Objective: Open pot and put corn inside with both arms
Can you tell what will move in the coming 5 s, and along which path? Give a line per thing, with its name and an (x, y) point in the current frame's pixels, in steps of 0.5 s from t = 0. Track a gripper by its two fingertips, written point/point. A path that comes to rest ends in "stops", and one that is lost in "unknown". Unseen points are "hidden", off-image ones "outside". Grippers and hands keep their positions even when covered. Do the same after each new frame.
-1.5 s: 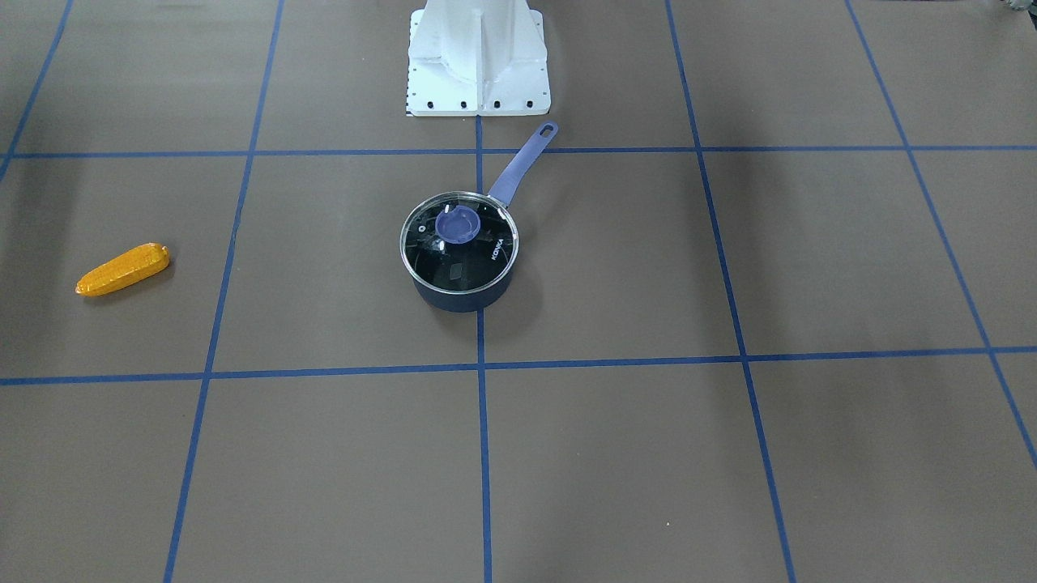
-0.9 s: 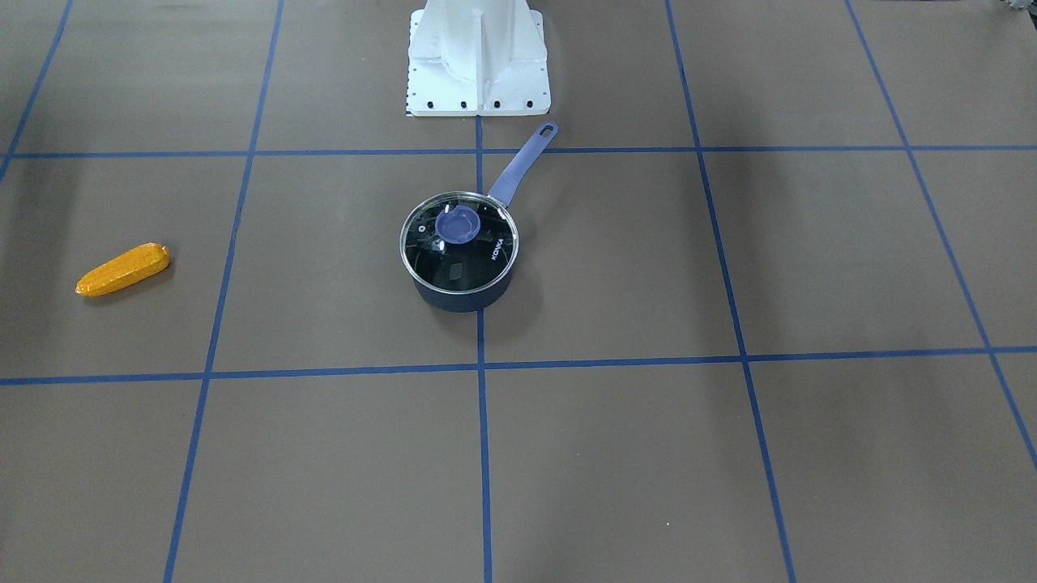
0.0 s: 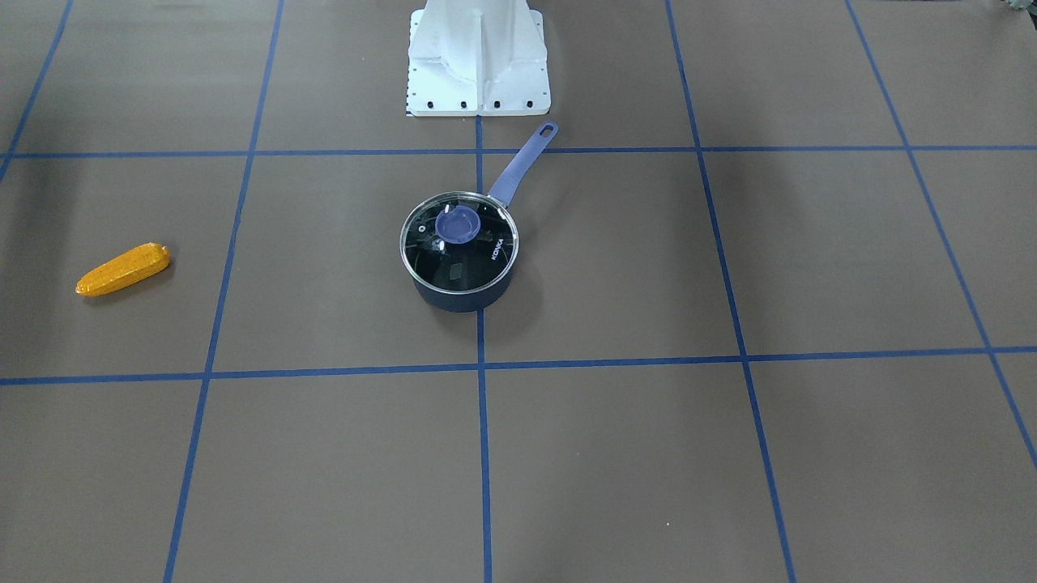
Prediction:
glass lid with blue knob: (459, 241) (459, 241) (459, 241) (459, 241) (459, 241) (459, 241) (459, 242) (459, 242) (471, 236) (500, 221) (554, 216)
robot's left gripper: outside outside (996, 237)/(927, 218) (797, 251)/(734, 239) (616, 208)/(552, 207) (506, 200)/(442, 203) (489, 218)/(427, 221) (488, 228)/(428, 231) (486, 233)/(442, 235) (481, 211)/(437, 211) (590, 206)/(544, 200)

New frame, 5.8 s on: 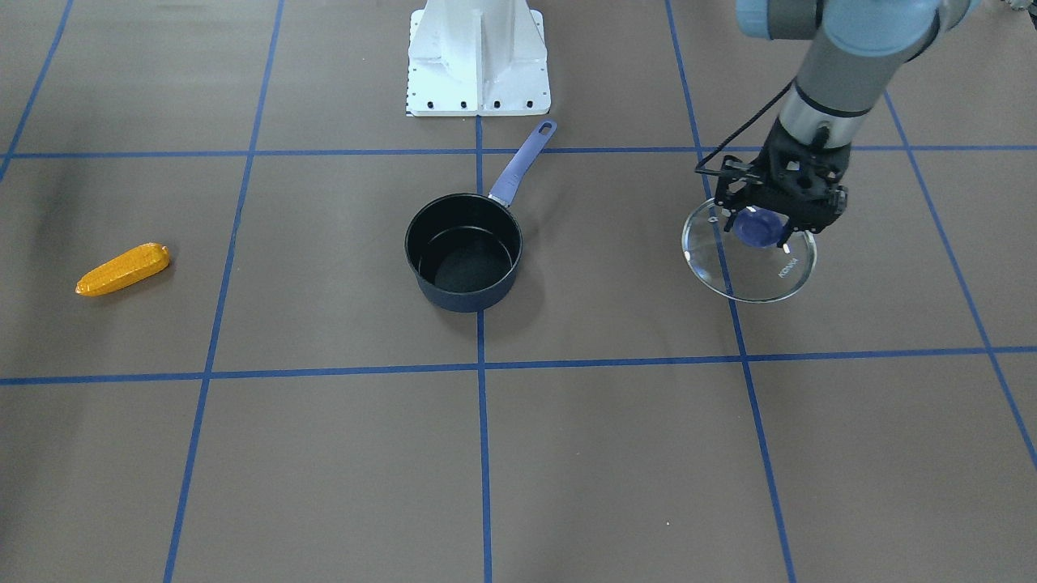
glass lid with blue knob: (749, 251) (819, 227) (844, 223) (844, 230) stops
robot's left gripper: (829, 240)/(785, 223) (869, 218)/(831, 200) (877, 229)/(841, 211) (872, 232)/(837, 214) (876, 235)/(830, 210) (924, 237)/(870, 214) outside/(985, 217) outside outside stops
robot's right gripper: outside outside outside outside outside outside outside outside (55, 263)/outside (91, 276)/(40, 255) (132, 285)/(87, 260)

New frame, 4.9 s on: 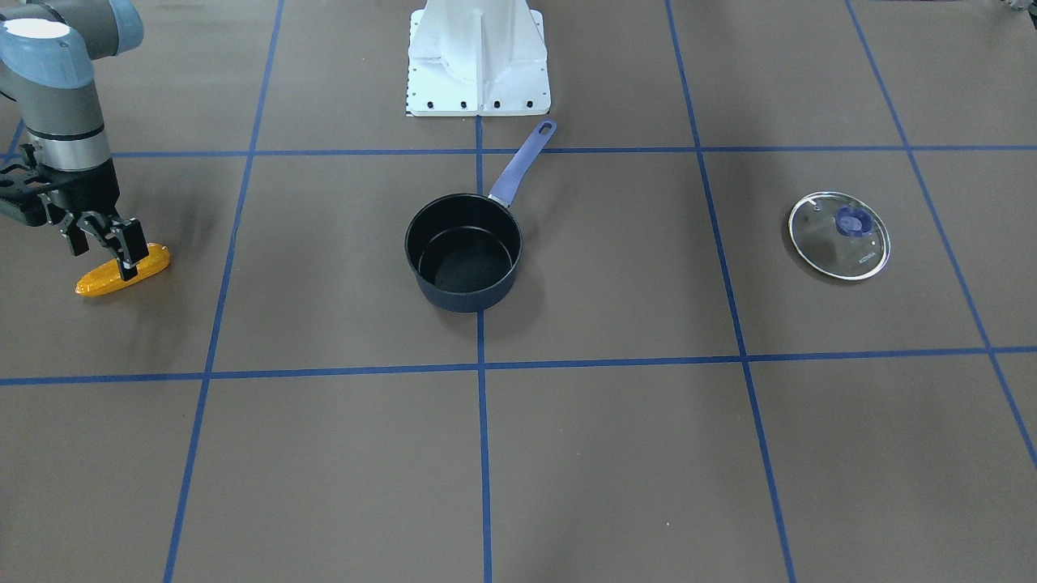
yellow corn cob: (123, 269) (122, 272) (120, 275) (169, 274) (256, 268) (342, 263) (410, 257) (463, 250) (471, 253) stops
robot's right gripper: (129, 282)/(83, 258) (135, 291)/(94, 267) (138, 290)/(116, 278) (136, 291)/(111, 283) (195, 299)/(165, 300) (344, 277)/(314, 283) (461, 258)/(433, 262) (500, 253)/(459, 257) (470, 284)/(404, 289) (255, 380)/(172, 393) outside

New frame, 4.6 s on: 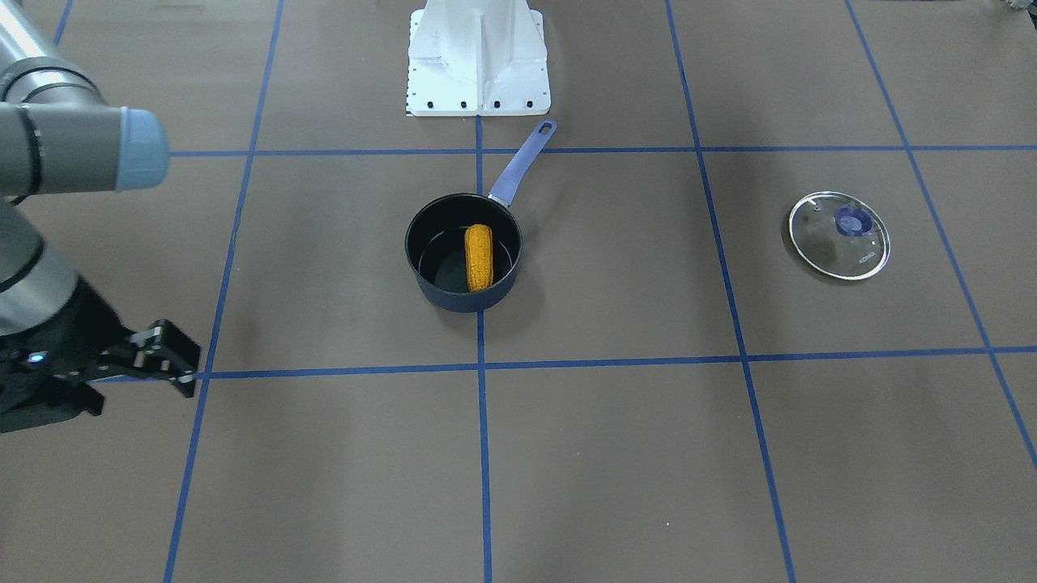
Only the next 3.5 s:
robot's right gripper: (201, 394)/(116, 410) outside outside outside stops

